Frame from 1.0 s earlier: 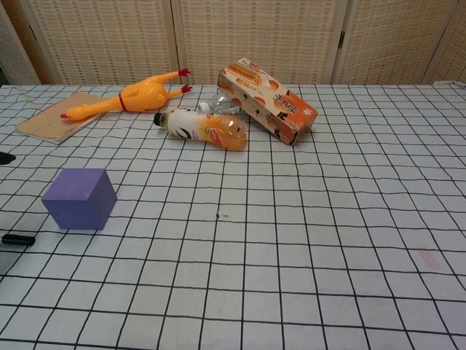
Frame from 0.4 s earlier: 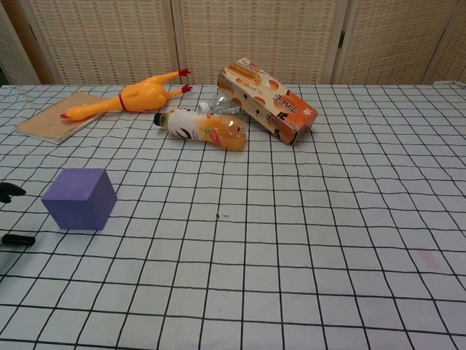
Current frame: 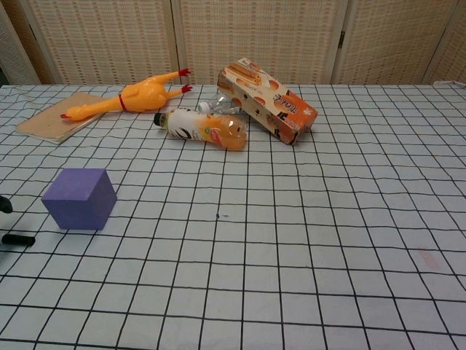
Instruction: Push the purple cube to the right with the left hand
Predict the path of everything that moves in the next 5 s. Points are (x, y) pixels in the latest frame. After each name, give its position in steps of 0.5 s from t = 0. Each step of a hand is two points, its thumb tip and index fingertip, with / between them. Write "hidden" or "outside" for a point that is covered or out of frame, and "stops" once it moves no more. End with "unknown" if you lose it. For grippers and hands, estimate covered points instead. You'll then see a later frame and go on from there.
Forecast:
purple cube: (79, 199) (79, 199) (79, 199) (79, 199) (79, 199) (87, 201) (110, 207) (144, 217) (186, 228) (222, 235) (261, 233)
green marker with black cap: (0, 238) (0, 238) (0, 233) (0, 209) (0, 190) (15, 188) (39, 192) (73, 202) (115, 213) (153, 224) (192, 228)
left robot hand: (0, 244)/(11, 211) (0, 244)/(1, 230) (0, 239)/(0, 222) (0, 217)/(0, 202) (0, 198)/(0, 182) (21, 196)/(28, 182) (48, 201)/(57, 187) (81, 211)/(91, 199) (117, 222)/(128, 209) (147, 231)/(160, 218) (184, 235)/(198, 221)

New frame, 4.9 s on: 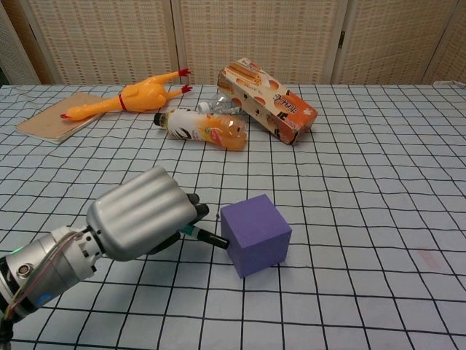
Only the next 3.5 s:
purple cube: (256, 235) (281, 228) (306, 222) (321, 217) stops
green marker with black cap: (187, 229) (213, 224) (241, 222) (236, 219) (149, 216) (72, 220) stops
left robot hand: (179, 236)/(193, 222) (205, 232)/(219, 218) (233, 230)/(247, 215) (229, 227)/(242, 212) (145, 224)/(157, 210) (65, 232)/(85, 212) (37, 231)/(76, 191) (5, 222)/(48, 163)

